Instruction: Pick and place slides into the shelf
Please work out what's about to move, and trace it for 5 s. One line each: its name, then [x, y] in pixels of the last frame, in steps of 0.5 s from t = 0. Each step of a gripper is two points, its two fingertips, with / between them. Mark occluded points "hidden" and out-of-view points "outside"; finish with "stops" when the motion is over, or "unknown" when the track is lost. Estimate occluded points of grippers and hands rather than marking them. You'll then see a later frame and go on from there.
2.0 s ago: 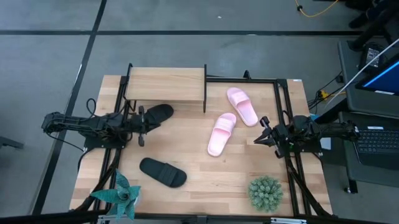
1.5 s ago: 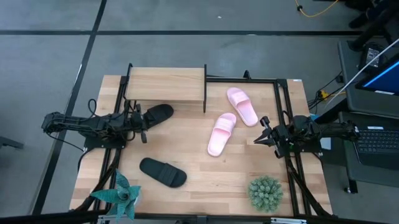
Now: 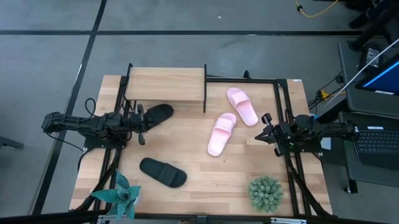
robot's left gripper: [161, 123]/[161, 123] [160, 131]/[160, 131] stops
robot's right gripper: [255, 139]/[255, 138] [254, 134]/[254, 134] [251, 139]/[251, 139] [250, 132]/[250, 132] [244, 123]/[244, 123] [240, 118]/[240, 118] [243, 105]/[243, 105] [242, 103]/[242, 103] [241, 104]/[241, 102] [240, 106]/[240, 99] [241, 105]/[240, 99]

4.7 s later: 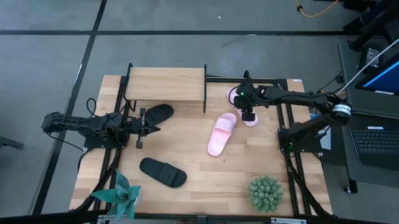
pink slide sandal: [243, 106] [243, 106] [243, 106] [243, 106] [242, 106] [242, 106] [241, 104] [239, 99] [238, 95] [237, 99] [232, 99]
robot's right gripper: [240, 107]/[240, 100] [240, 103]/[240, 97] [242, 103]/[242, 97] [242, 102]/[242, 96] [242, 101]/[242, 97] [242, 99]/[242, 99] [244, 97]/[244, 97] [241, 91]/[241, 91] [239, 86]/[239, 86] [239, 91]/[239, 91] [236, 96]/[236, 96]

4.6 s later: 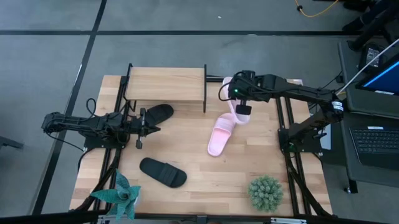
pink slide sandal: [236, 100] [230, 99] [220, 96] [209, 91] [202, 88] [197, 86] [191, 85] [190, 83] [193, 82] stops
robot's right gripper: [238, 92]/[238, 92] [235, 95]/[235, 95] [224, 88]/[224, 88] [208, 80]/[208, 79] [206, 79]/[206, 79] [198, 75]/[198, 75] [196, 75]/[196, 75] [195, 73]/[195, 73] [197, 74]/[197, 74] stops

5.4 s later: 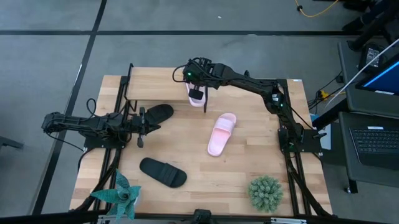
robot's right gripper: [196, 77]/[196, 77] [195, 77]/[195, 77] [194, 79]/[194, 77] [194, 79]/[194, 77] [192, 78]/[192, 76] [193, 76]/[193, 74] [193, 77]/[193, 74] [191, 79]/[191, 79] [184, 91]/[184, 91] [181, 97]/[181, 97] [185, 97]/[185, 97]

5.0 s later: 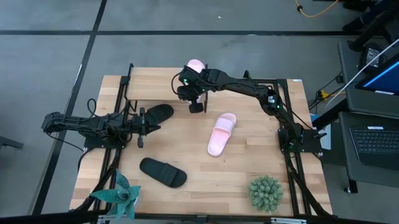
robot's right gripper: [185, 97]/[185, 97] [185, 97]/[185, 97] [179, 93]/[179, 93] [196, 90]/[196, 90] [206, 102]/[206, 102] [202, 113]/[202, 113] [221, 113]/[221, 113] [233, 121]/[233, 121] [234, 129]/[234, 129] [232, 137]/[232, 137] [228, 138]/[228, 137]

